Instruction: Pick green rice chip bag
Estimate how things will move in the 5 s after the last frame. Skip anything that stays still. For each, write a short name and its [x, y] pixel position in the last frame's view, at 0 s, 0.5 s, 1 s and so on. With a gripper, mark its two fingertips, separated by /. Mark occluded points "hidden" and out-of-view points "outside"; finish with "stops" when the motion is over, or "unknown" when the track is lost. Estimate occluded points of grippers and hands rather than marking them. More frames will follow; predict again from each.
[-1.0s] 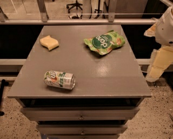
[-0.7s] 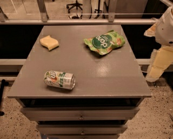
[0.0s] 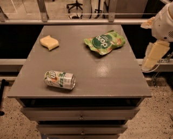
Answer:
green rice chip bag: [105, 43] [105, 43] [105, 43] [105, 43] [105, 43] [105, 43] [105, 43] [104, 42] [104, 42] [105, 39] [109, 34]
robot gripper: [145, 69]/[141, 26] [139, 58]/[137, 17] [135, 55]/[134, 18] [127, 51]/[128, 18] [119, 47]/[123, 19] [114, 46]/[121, 22] [111, 48]/[117, 27] [109, 47]/[115, 31] [109, 45]/[112, 34] [112, 40]/[114, 34] [117, 32]/[119, 27]

